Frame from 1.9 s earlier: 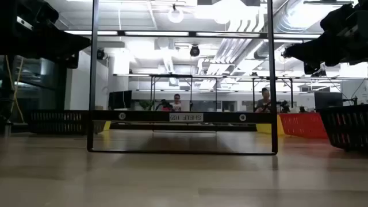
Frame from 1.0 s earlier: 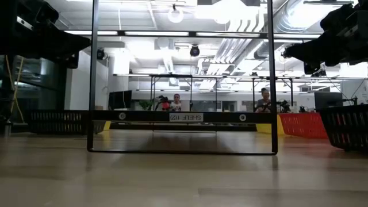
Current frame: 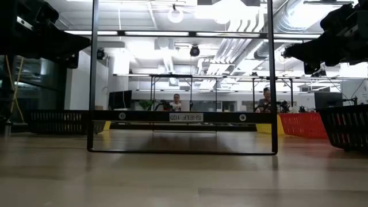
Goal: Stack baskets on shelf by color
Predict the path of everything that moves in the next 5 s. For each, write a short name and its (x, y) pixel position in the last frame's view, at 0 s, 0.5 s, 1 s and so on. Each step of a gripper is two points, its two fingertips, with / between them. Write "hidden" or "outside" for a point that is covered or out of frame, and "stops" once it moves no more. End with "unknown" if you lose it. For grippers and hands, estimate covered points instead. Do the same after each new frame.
yellow plastic basket: (279, 124) (279, 124) (279, 124) (279, 124) (279, 124) (279, 124) (278, 124) (277, 124) (276, 124) (273, 123) (240, 67)
robot's right gripper: (287, 53)/(287, 53) (287, 53)/(287, 53) (287, 53)/(287, 53) (287, 53)/(287, 53) (286, 22)/(286, 22) (262, 52)/(266, 54) (260, 106)/(273, 106) (254, 116)/(267, 117) (252, 117)/(265, 118) (258, 117)/(259, 117) (240, 55)/(240, 55)

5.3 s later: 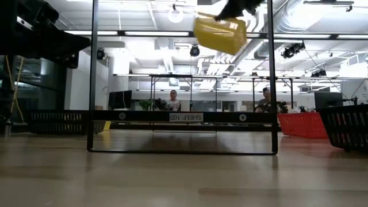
yellow plastic basket: (220, 33) (177, 59) (180, 84) (183, 105) stops
robot's right gripper: (214, 18)/(214, 18) (175, 50)/(175, 50) (174, 91)/(174, 91) (182, 99)/(182, 99) (183, 99)/(183, 99) (183, 90)/(183, 85) (215, 81)/(216, 77) (219, 95)/(220, 95) (213, 99)/(213, 99) (211, 96)/(211, 96) (204, 85)/(204, 85)

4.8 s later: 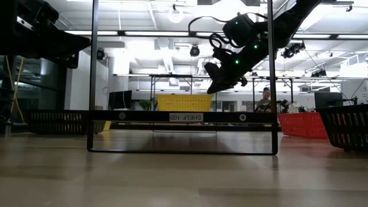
robot's left gripper: (90, 43)/(90, 43) (90, 43)/(90, 43) (90, 43)/(90, 43) (90, 43)/(90, 43) (90, 43)/(90, 43) (90, 43)/(90, 43) (90, 43)/(90, 43) (92, 29)/(92, 29) (110, 42)/(112, 38) (103, 90)/(113, 90) (100, 109)/(111, 111)
robot's right gripper: (208, 92)/(208, 92) (201, 89)/(201, 89) (188, 92)/(188, 92) (188, 97)/(188, 97) (185, 97)/(185, 97) (192, 91)/(192, 91) (221, 64)/(221, 64) (226, 50)/(226, 50) stops

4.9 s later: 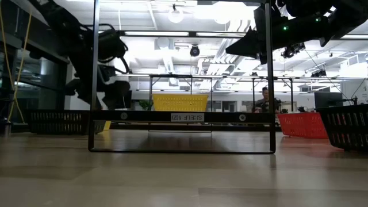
yellow plastic basket: (87, 122) (87, 122) (90, 112) (113, 56) (153, 36) (184, 70) (183, 88) (183, 90) (182, 97) (182, 102) (182, 102)
robot's left gripper: (101, 107)/(112, 108) (97, 119)/(107, 120) (108, 107)/(109, 107) (123, 45)/(123, 45) (161, 29)/(161, 29) (189, 65)/(189, 65) (186, 85)/(186, 85) (187, 84)/(187, 84) (185, 77)/(186, 80) (180, 42)/(182, 39) (150, 16)/(148, 6)
robot's right gripper: (226, 51)/(226, 51) (226, 52)/(226, 52) (226, 52)/(226, 52) (227, 54)/(227, 54) (236, 35)/(236, 35) (241, 41)/(241, 41) (241, 42)/(241, 42) (241, 43)/(241, 43) (241, 43)/(241, 43) (239, 40)/(239, 40) (238, 36)/(239, 39)

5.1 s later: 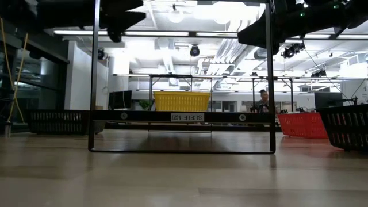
yellow plastic basket: hidden hidden hidden hidden hidden hidden hidden (365, 10) (290, 17) (213, 43) (185, 69)
black plastic basket: (354, 128) (354, 128) (354, 128) (354, 128) (351, 128) (348, 128) stops
robot's left gripper: (144, 14)/(142, 4) (142, 19)/(139, 8) (142, 16)/(138, 4) (142, 16)/(138, 4) (142, 16)/(138, 4) (142, 16)/(138, 4) (142, 16)/(138, 4) (142, 16)/(138, 4) (142, 17)/(139, 5) (141, 12)/outside (139, 6)/outside
robot's right gripper: (238, 35)/(239, 40) (277, 18)/(274, 33) outside outside outside outside outside outside (293, 22)/(293, 22) (224, 54)/(224, 54) (209, 78)/(209, 78)

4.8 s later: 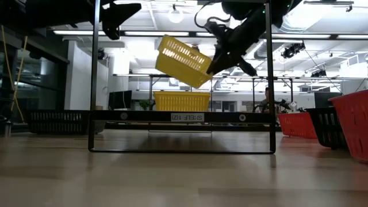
yellow plastic basket: (185, 62) (185, 79) (186, 97) stops
red plastic basket: (309, 125) (309, 125) (309, 125) (309, 125) (309, 125) (309, 125) (309, 125) (309, 125) (309, 125) (306, 118) (279, 91)
robot's left gripper: (140, 6)/outside (139, 6)/outside (139, 6)/outside (140, 12)/(136, 0) (141, 30)/(138, 20) stops
robot's right gripper: (208, 74)/(208, 74) (212, 81)/(212, 81) (210, 79)/(215, 83) (227, 66)/(234, 70) (260, 108)/(263, 109) (258, 89)/(261, 90) (307, 95)/(317, 90) (327, 114)/(340, 107) (329, 124)/(342, 119) (330, 118)/(331, 117) (279, 68)/(279, 68)

